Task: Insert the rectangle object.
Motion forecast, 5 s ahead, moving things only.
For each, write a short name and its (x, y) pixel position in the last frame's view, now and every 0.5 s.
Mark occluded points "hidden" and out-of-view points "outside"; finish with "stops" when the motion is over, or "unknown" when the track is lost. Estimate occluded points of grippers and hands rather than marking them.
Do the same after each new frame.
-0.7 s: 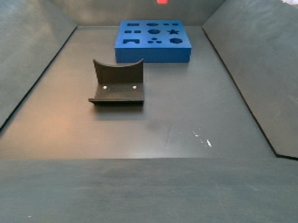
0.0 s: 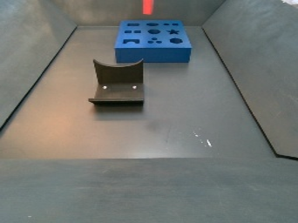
red rectangular block: (148, 6) (144, 7) (140, 9) (139, 10) (137, 8) (134, 7) (133, 9) (131, 11) (131, 12) (134, 13) (133, 13)

